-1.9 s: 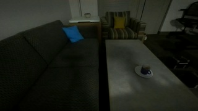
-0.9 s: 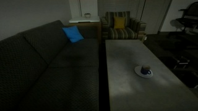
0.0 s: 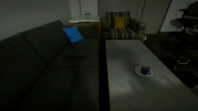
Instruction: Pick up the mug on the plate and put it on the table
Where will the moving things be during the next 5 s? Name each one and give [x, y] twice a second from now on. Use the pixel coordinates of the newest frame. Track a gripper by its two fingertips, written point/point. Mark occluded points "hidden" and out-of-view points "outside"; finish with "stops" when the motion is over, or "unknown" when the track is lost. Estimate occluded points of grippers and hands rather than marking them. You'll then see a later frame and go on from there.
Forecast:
black robot gripper: outside outside [179, 43]/[190, 43] [176, 44]/[188, 44] [170, 52]/[182, 52] [162, 56]/[175, 56] [156, 62]/[169, 61] [152, 67]/[164, 66] [148, 70]/[160, 68] [146, 71]/[158, 70] [145, 72]/[156, 71]

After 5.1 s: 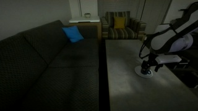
blue mug: [146, 70] [146, 70] [146, 70] [146, 70] [146, 70] [146, 70] [144, 68] [141, 66] [137, 69] [133, 73] [130, 77]
black robot gripper: [144, 72]/[156, 72] [144, 72]/[155, 72] [145, 71]/[154, 72] [146, 71]/[152, 73] [147, 71]/[150, 73] [147, 71]/[149, 73] [146, 70]/[147, 72] [143, 68]/[145, 70] [139, 71]/[141, 73] [135, 75]/[137, 77] [132, 78]/[134, 81]

